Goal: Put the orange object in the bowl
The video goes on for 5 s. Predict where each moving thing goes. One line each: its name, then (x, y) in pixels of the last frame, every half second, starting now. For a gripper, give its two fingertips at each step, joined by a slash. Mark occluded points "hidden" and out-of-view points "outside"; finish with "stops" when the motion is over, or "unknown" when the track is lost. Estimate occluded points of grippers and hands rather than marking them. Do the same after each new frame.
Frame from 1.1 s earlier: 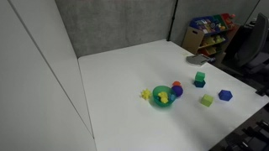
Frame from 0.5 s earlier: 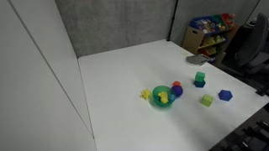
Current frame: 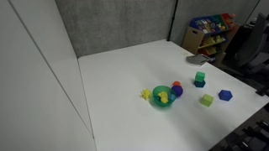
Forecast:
orange toy: (177, 86) (177, 86) (177, 86) (177, 86) (177, 86) (177, 86) (177, 86) (177, 86) (177, 86) (175, 83) (171, 75)
gripper: outside/(267, 34) (249, 38)/(234, 41) (224, 48)/(209, 50) (204, 57)/(190, 58) (195, 63)/(182, 65) (189, 71)/(178, 73) (185, 77)/(174, 78) (182, 82)/(171, 82) (182, 86)/(170, 86) (178, 85)/(172, 85) (173, 75)/(168, 75)

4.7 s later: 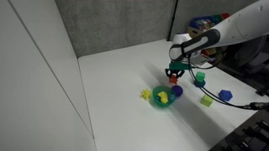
orange toy: (173, 79) (169, 71) (169, 77) (170, 83) (171, 89) (170, 92) stops
gripper: (175, 81)/(170, 81) (171, 72)/(166, 72) (170, 76)/(165, 77) (171, 84)/(167, 86) (172, 89)/(167, 91) (175, 87)/(165, 92) (181, 77)/(170, 83) (190, 60)/(178, 66) (205, 51)/(193, 56) (221, 42)/(208, 46) (239, 24)/(225, 26)

